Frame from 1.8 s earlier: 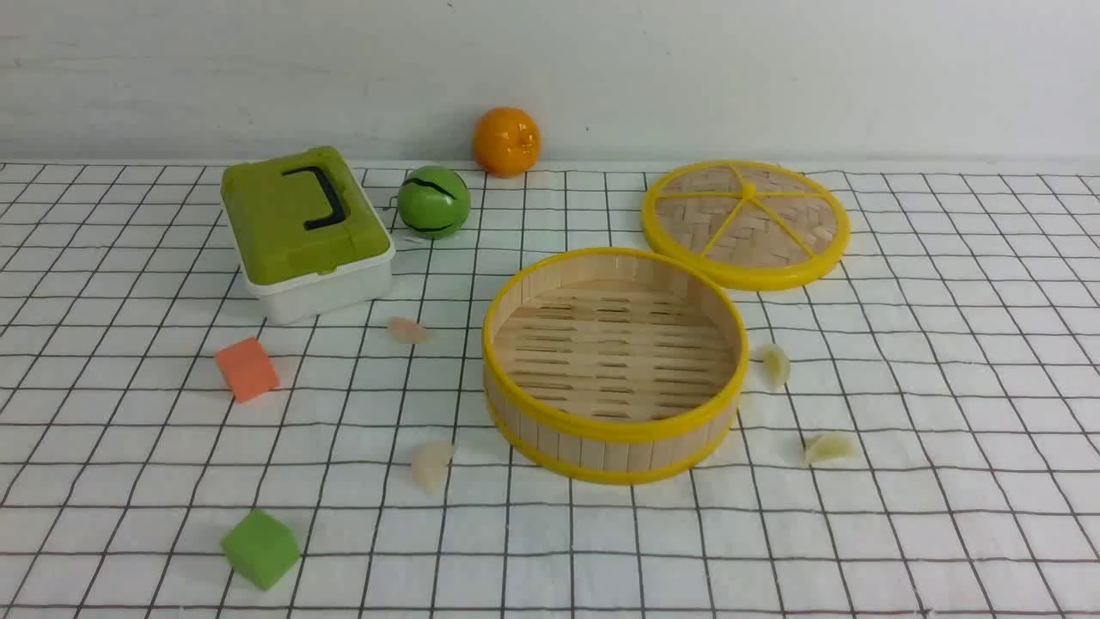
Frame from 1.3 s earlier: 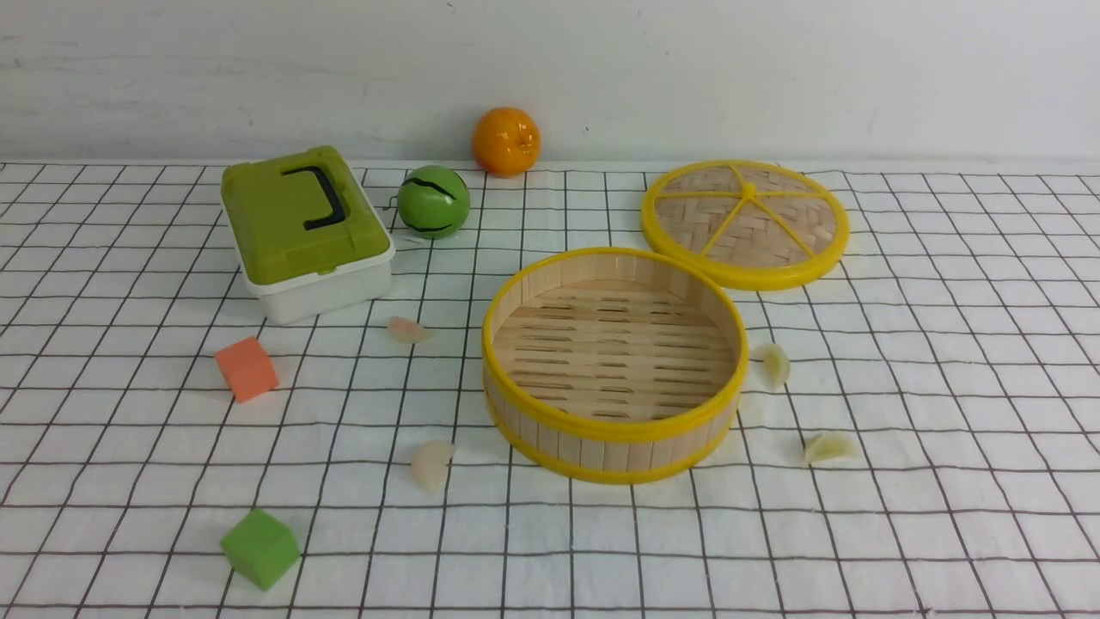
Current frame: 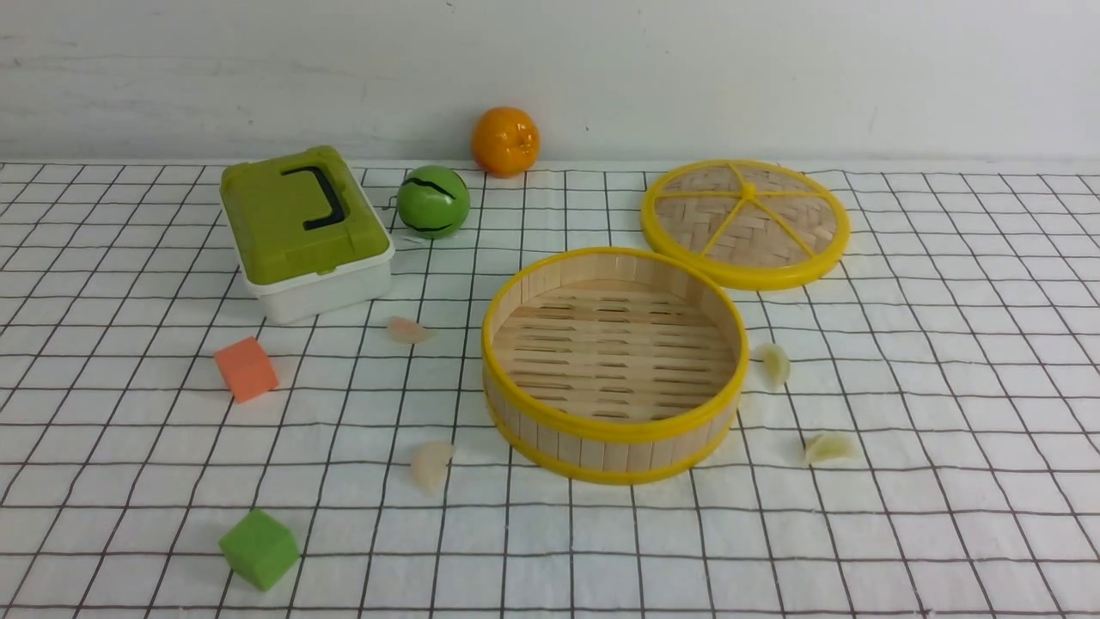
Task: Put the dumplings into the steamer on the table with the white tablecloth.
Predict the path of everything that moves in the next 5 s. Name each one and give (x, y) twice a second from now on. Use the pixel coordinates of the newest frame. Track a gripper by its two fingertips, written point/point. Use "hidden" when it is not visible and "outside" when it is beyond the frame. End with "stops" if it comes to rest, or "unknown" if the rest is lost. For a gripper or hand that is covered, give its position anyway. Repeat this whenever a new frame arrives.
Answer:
white dumpling: (431, 463) (431, 463) (431, 463) (431, 463) (440, 451) (485, 395) (530, 340) (562, 314) (574, 335) (586, 356) (586, 356)
robot's left gripper: outside outside (50, 254)/(50, 254) (395, 419)/(397, 419) (408, 412)/(452, 419) (424, 443)/(446, 447) (486, 252)/(511, 250) (564, 323)/(583, 322) (553, 323)/(603, 320) (374, 232)/(426, 222) (381, 290)/(423, 269)
robot's right gripper: outside outside outside (1054, 554)/(1055, 554) (1047, 554)/(1049, 554) (1042, 551)/(1044, 550) stops

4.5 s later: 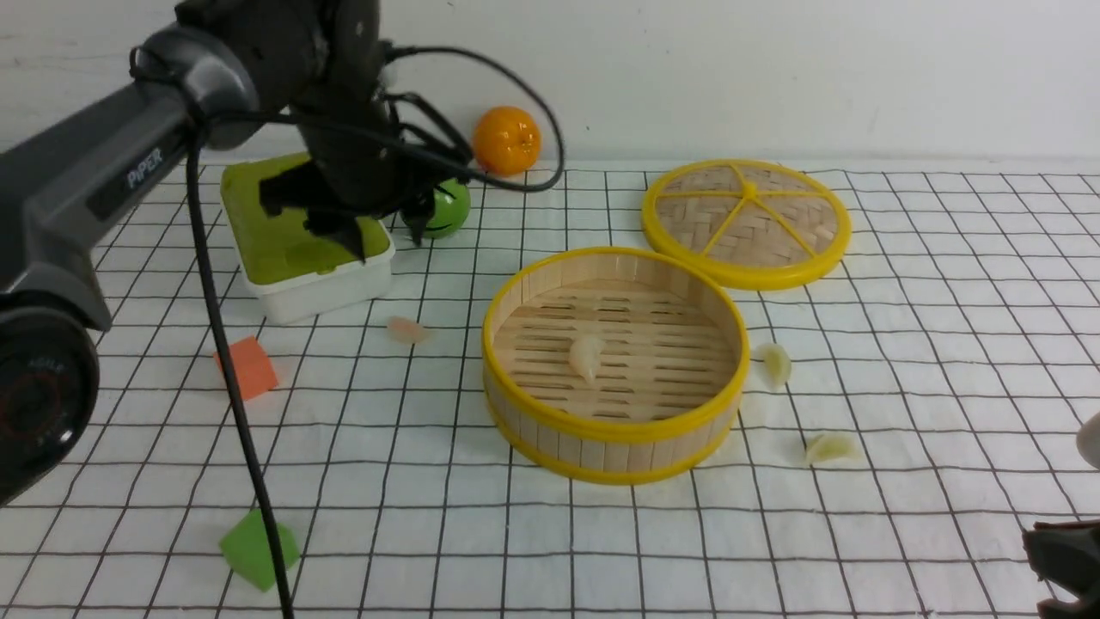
pink dumpling: (407, 330) (410, 322) (412, 313) (437, 307) (548, 313) (538, 350) (538, 359) stops
robot's left gripper: (374, 232)/(426, 222) (381, 290)/(423, 269) (399, 330)/(422, 321) (429, 258)/(450, 253) (551, 289)/(574, 290) (535, 341)/(559, 344) (537, 291)/(575, 295) outside (274, 294)/(275, 294) outside outside
robot's right gripper: (1035, 546)/(1044, 543) (1035, 546)/(1044, 543) (1035, 547)/(1044, 543) (1032, 547)/(1043, 543) (1030, 545)/(1043, 541) (1030, 546)/(1043, 541) (1033, 547)/(1048, 541) (1008, 575)/(1045, 568) (845, 363)/(882, 359) (774, 345)/(812, 339) (773, 354)/(789, 351)

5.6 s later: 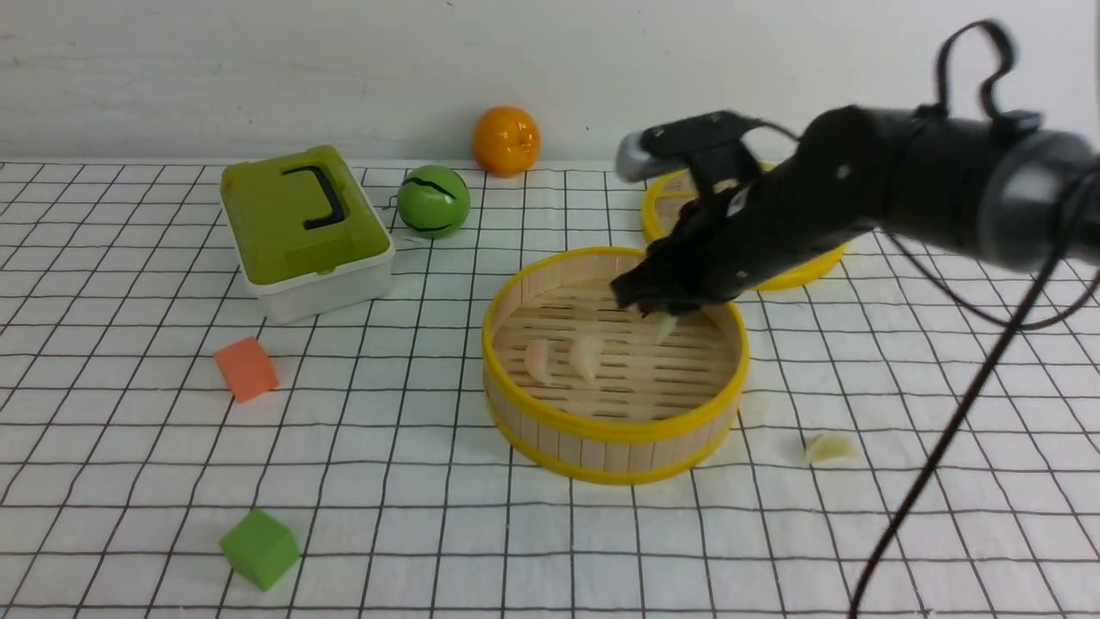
pale green dumpling: (663, 322) (652, 334) (641, 347) (629, 359) stops
pale green dumpling: (830, 447) (830, 447) (830, 447) (830, 447) (827, 440) hidden hidden hidden hidden (834, 421) (839, 425)
robot's right gripper: (641, 298)/(658, 292) (606, 338)/(626, 330) (619, 304)/(662, 288) (865, 454)/(905, 448) (795, 428)/(840, 433) (817, 439)/(861, 434) (816, 413)/(860, 407) (815, 399)/(856, 389) (823, 434)/(858, 415) (808, 412)/(851, 416) (817, 416)/(845, 418)

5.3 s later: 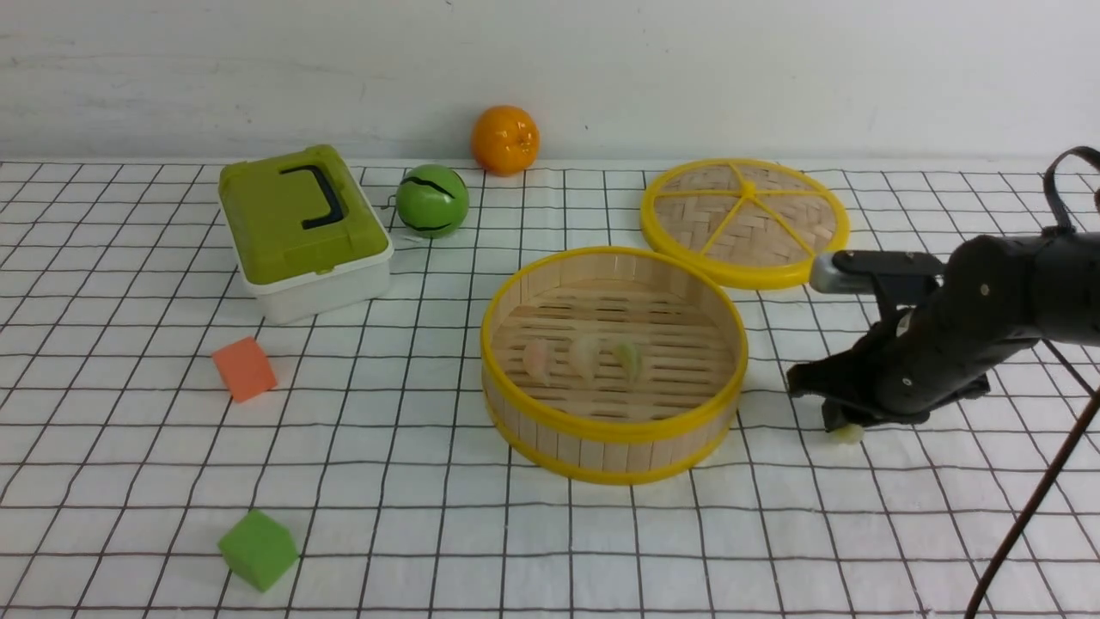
pale green dumpling: (844, 428) (788, 396) (732, 363) (687, 337) stops
robot's right gripper: (825, 415)/(847, 416) (744, 254)/(764, 253) (674, 335)/(691, 332) (669, 282)/(717, 274) outside outside outside outside outside outside outside

